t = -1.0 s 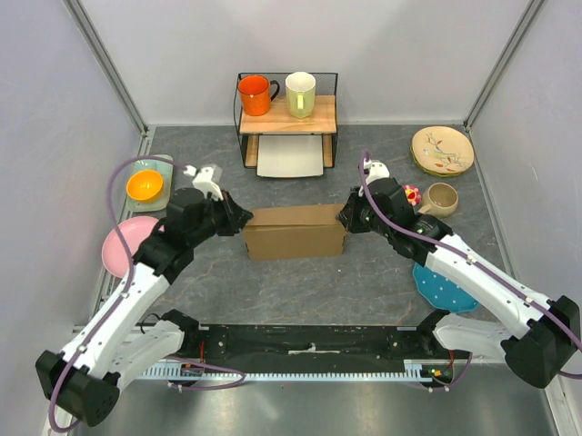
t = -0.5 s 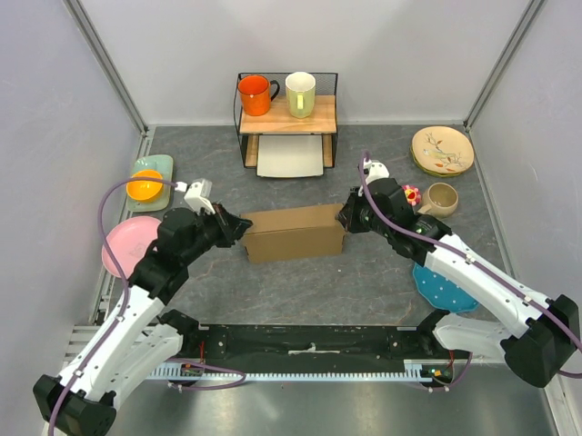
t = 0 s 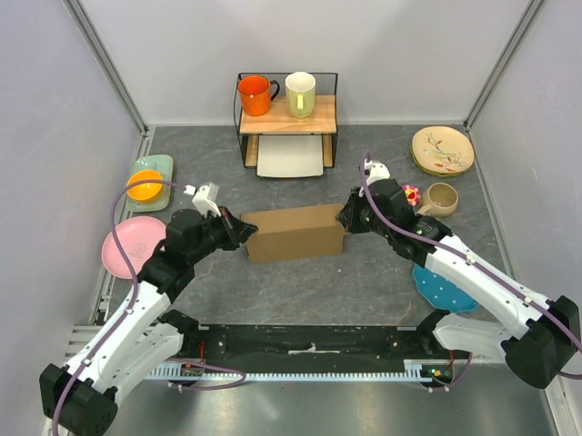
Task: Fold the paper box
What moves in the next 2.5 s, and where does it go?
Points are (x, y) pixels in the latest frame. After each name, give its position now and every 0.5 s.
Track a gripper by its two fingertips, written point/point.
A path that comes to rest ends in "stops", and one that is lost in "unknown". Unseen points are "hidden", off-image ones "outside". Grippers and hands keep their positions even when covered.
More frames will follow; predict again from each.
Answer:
robot's left gripper: (256, 228)/(256, 228) (262, 241)/(262, 241) (246, 257)/(261, 255) (232, 247)/(257, 238) (251, 248)/(268, 240) (229, 240)/(251, 227)
robot's right gripper: (338, 216)/(338, 216) (341, 230)/(341, 230) (345, 255)/(362, 253) (342, 239)/(365, 243) (332, 232)/(352, 236) (343, 222)/(366, 226)

